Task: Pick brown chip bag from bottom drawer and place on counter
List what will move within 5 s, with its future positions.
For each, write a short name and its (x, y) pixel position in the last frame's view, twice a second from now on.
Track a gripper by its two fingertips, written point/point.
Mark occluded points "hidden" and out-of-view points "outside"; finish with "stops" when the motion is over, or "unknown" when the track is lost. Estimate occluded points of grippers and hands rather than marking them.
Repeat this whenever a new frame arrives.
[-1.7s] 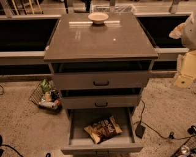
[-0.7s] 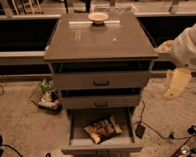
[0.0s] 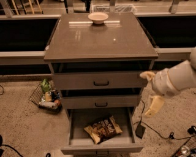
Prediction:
robot gripper with yellow fingers: (140, 75)/(145, 116) (137, 80)/(142, 119) (134, 83)/(138, 122) (128, 94)/(132, 130) (124, 103)/(127, 137) (121, 109)/(124, 141) (120, 110)/(124, 142) (118, 117)/(122, 146) (117, 121)/(120, 148) (117, 122)/(119, 147) (116, 120)/(119, 145)

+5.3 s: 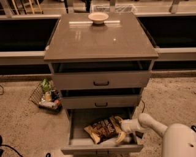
brown chip bag: (103, 130) (103, 130) (103, 130) (102, 130) (101, 130) (101, 130) (102, 129) (106, 131) (109, 132) (113, 131) (113, 127)
robot gripper with yellow fingers: (115, 117)/(116, 142) (110, 116)/(111, 139) (107, 117)/(107, 139) (105, 121)/(104, 138) (103, 126)/(103, 136) (103, 127)/(103, 134) (104, 125)/(104, 131) (109, 128)/(110, 134) (113, 129)/(114, 135) (117, 128)/(118, 134) (118, 122)/(118, 130)

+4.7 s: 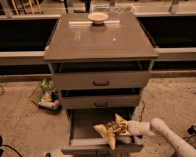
brown chip bag: (113, 129) (113, 125) (113, 121) (115, 118) (116, 114) (119, 98) (121, 92) (124, 87) (131, 65) (136, 46) (133, 40)
robot gripper with yellow fingers: (118, 126)/(118, 133) (117, 120)/(118, 128) (118, 116)/(119, 125) (119, 113)/(120, 121) (120, 109)/(122, 117) (121, 94)/(124, 103) (122, 89)/(125, 97) (125, 84)/(128, 92) (130, 63)/(134, 71) (135, 45)/(138, 53) (132, 39)/(135, 47)

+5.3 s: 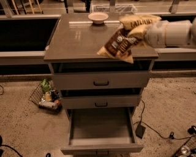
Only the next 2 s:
brown chip bag: (128, 37) (120, 25) (112, 13) (111, 13) (111, 16)
robot gripper with yellow fingers: (128, 36)/(131, 43) (121, 22)/(124, 30) (114, 9)/(117, 17) (113, 8)/(116, 16) (112, 11)/(115, 19)

